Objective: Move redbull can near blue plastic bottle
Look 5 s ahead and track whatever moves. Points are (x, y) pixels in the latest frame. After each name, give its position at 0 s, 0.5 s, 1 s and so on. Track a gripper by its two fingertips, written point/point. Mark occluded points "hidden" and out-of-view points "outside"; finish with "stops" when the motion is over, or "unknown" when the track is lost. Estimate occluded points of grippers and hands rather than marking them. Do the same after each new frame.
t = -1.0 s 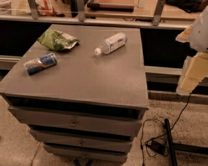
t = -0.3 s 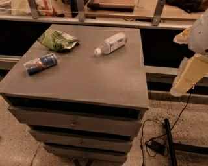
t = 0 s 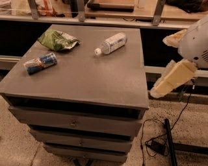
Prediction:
robot gripper: (152, 94)/(163, 41) (123, 91)/(138, 40) (96, 92)/(115, 44) (78, 96)/(99, 50) (71, 102)/(95, 58) (68, 102)/(95, 59) (64, 102)/(94, 63) (58, 94)/(87, 58) (51, 87)/(79, 54) (46, 82)/(74, 53) (42, 78)/(71, 53)

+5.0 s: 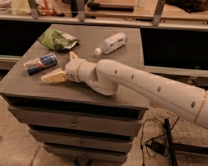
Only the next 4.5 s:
Red Bull can: (41, 64) (41, 64) (41, 64) (41, 64) (41, 64) (39, 63) (32, 59) (35, 50) (26, 53) (12, 64)
robot gripper: (42, 78)/(71, 53) (39, 77)/(70, 52) (37, 75)/(71, 52) (36, 73)/(68, 50) (33, 71)/(64, 48) (35, 66)/(57, 50) (42, 59)/(48, 54) (45, 57)/(47, 55) (48, 57)/(50, 55) (47, 57)/(49, 55)

